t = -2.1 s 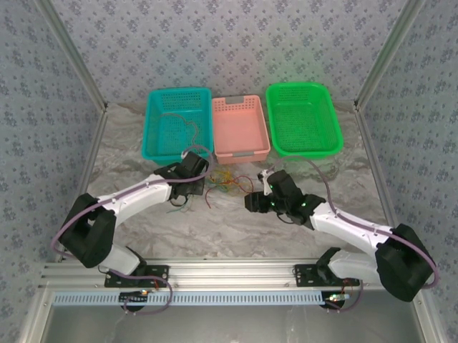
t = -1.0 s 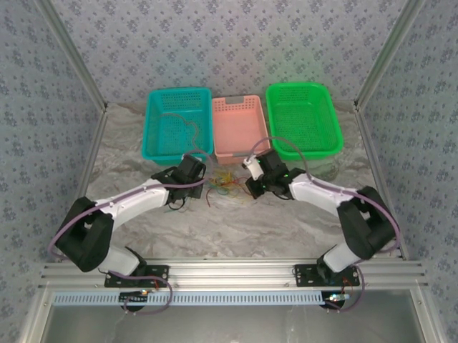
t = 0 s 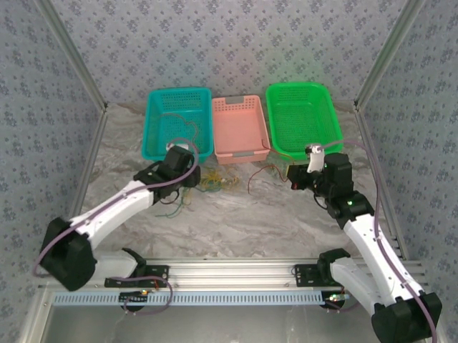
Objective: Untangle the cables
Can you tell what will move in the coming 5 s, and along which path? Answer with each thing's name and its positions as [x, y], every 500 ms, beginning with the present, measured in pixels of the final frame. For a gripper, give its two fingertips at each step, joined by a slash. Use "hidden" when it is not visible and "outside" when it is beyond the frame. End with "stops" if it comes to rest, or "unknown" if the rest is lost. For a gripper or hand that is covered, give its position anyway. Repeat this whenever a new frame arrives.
red cable: [270, 166] [259, 152] [248, 154] [244, 158] [245, 141] [242, 133] [237, 149] [233, 157] [230, 155] [228, 153] [233, 137]
robot's left gripper: [178, 172]/[195, 172] [209, 166]/[223, 170] [216, 165]/[231, 173] [227, 168]/[233, 172] [243, 191]/[243, 191] [225, 174]/[242, 185] [202, 132]/[222, 135] [218, 119]/[223, 119] [225, 110]/[225, 110] [210, 108]/[227, 107] [208, 134]/[219, 135]
robot's right gripper: [288, 167]/[288, 167] [276, 151]/[276, 151] [265, 154]/[266, 154] [255, 163]/[255, 163] [256, 131]/[256, 131] [251, 125]/[252, 125] [243, 135]/[243, 134] [234, 144]/[235, 143] [224, 149]/[224, 149] [231, 139]/[231, 139] [242, 121]/[243, 121]

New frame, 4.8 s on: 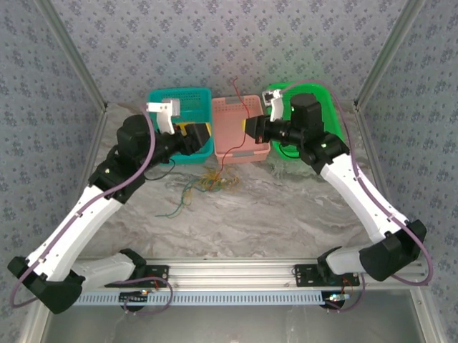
red cable: [233, 137] [233, 137] [227, 140] [213, 145] [199, 141] [184, 133] [180, 131] [186, 132] stops
robot's left gripper: [197, 125]/[209, 125] [231, 143]/[242, 148] [242, 143]/[242, 143] [233, 138]/[233, 138] [194, 111]/[194, 111] [186, 101]/[186, 101] [186, 115]/[186, 115] [182, 117]/[193, 116] [177, 123]/[195, 119] [179, 163]/[193, 159] [194, 191]/[206, 189]
robot's right gripper: [242, 123]/[243, 123] [241, 124]/[241, 124] [238, 125]/[239, 126] [238, 124]/[247, 126] [245, 143]/[258, 139] [224, 155]/[238, 146] [225, 161]/[238, 153] [226, 163]/[240, 155] [231, 165]/[245, 160] [236, 167]/[249, 165] [226, 182]/[237, 183]

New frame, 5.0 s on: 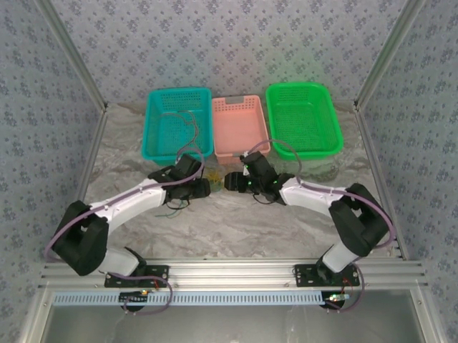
yellow cable: [222, 181] [219, 180] [218, 179] [217, 177] [214, 173] [215, 170] [218, 172] [222, 172] [233, 170] [268, 159] [288, 152]
yellow cable: [198, 186] [198, 186] [198, 186] [200, 184] [202, 182] [205, 182] [210, 188] [210, 188] [207, 187] [197, 192] [194, 196]
green cable: [189, 195] [189, 195] [189, 195] [190, 194] [194, 192] [199, 190] [203, 190] [201, 189] [196, 187] [185, 182] [179, 184]
robot's left gripper: [193, 191]/[206, 189] [198, 190]/[206, 188] [206, 186]/[206, 186] [205, 182]/[205, 182] [206, 180]/[206, 180] [211, 176]/[211, 176] [213, 175]/[213, 175] [211, 172]/[211, 172] [201, 176]/[201, 176] [185, 181]/[185, 181] [179, 183]/[179, 183]
robot's right gripper: [227, 181]/[238, 182] [218, 181]/[228, 184] [216, 180]/[220, 181] [230, 176]/[230, 176] [224, 176]/[232, 178] [220, 176]/[227, 179] [226, 169]/[227, 169] [244, 161]/[245, 161] [260, 162]/[261, 162] [297, 157]/[297, 158] [317, 141]/[318, 141]

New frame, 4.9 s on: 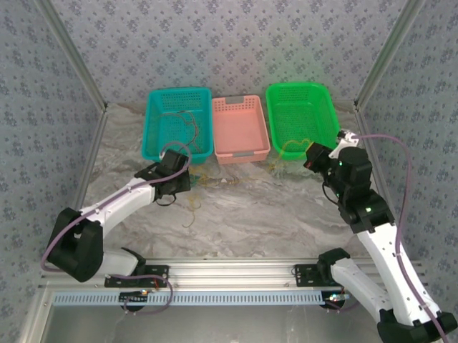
yellow cable: [288, 152] [291, 150] [301, 135] [299, 126] [272, 162] [255, 204] [253, 203] [253, 203] [254, 201] [254, 197] [254, 194]
robot's left gripper: [181, 182]/[181, 182] [180, 183]/[180, 183] [174, 190]/[174, 190] [175, 189]/[185, 188] [173, 168]/[189, 165] [204, 186]/[216, 186] [223, 205]/[234, 208] [232, 195]/[244, 198] [239, 192]/[244, 194] [235, 178]/[235, 178] [240, 132]/[240, 132]
robot's right gripper: [312, 144]/[312, 145] [314, 135]/[314, 136] [342, 119]/[343, 119] [328, 105]/[328, 105] [277, 151]/[277, 151] [283, 178]/[284, 178] [285, 178]/[286, 178] [285, 178]/[286, 178] [287, 177]/[287, 177] [286, 178]/[287, 178] [276, 164]/[286, 164]

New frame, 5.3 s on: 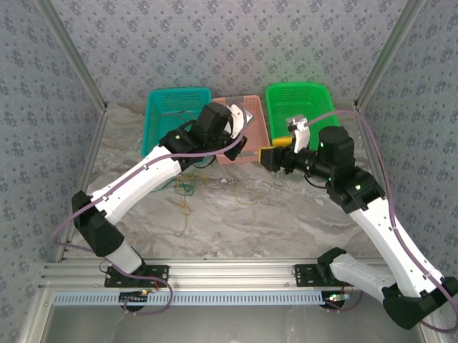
yellow cable: [253, 191] [257, 182] [260, 172] [269, 159] [282, 146] [291, 138] [301, 127] [311, 116] [315, 113] [311, 118] [302, 127]
robot's left gripper: [243, 138]/[243, 138] [245, 141]/[245, 141] [233, 131]/[248, 143] [220, 183]/[229, 186] [246, 214]/[258, 222] [246, 216]/[246, 216] [231, 221]/[231, 221] [257, 207]/[257, 207] [297, 152]/[297, 152] [301, 139]/[302, 139] [297, 139]/[309, 146]
robot's right gripper: [259, 150]/[273, 143] [252, 155]/[264, 142] [260, 143]/[261, 143] [285, 130]/[286, 130] [291, 124]/[292, 124] [311, 112]/[312, 111] [350, 73]/[351, 73] [355, 50]/[356, 51] [351, 30]/[352, 30] [328, 53]/[329, 53] [315, 76]/[315, 76]

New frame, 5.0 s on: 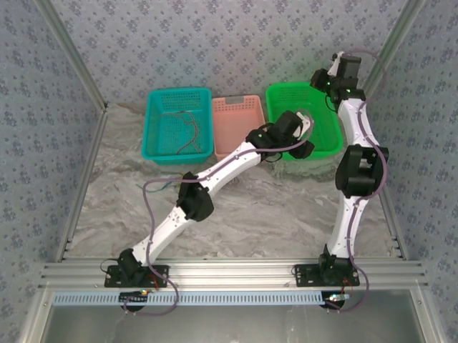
yellow cable: [302, 127] [299, 130] [296, 133] [295, 134] [297, 140] [298, 144] stops
green plastic basket: [303, 120] [303, 120] [303, 120] [303, 120] [306, 128] [307, 133] stops
robot's left gripper: [296, 139]/[309, 147] [272, 116]/[286, 120] [222, 149]/[236, 150] [178, 172]/[193, 170] [159, 190]/[175, 186] [168, 191]/[181, 188] [163, 197]/[172, 193] [166, 194]/[172, 190] [166, 195]/[173, 191] [165, 198]/[177, 191] [171, 188]/[184, 180]
robot's right gripper: [315, 76]/[315, 76] [308, 93]/[318, 98] [312, 104]/[324, 109] [299, 133]/[309, 136] [299, 156]/[308, 158] [265, 148]/[280, 146] [200, 186]/[211, 179] [193, 191]/[201, 177] [188, 185]/[194, 172] [192, 182]/[192, 182] [194, 181]/[194, 180]

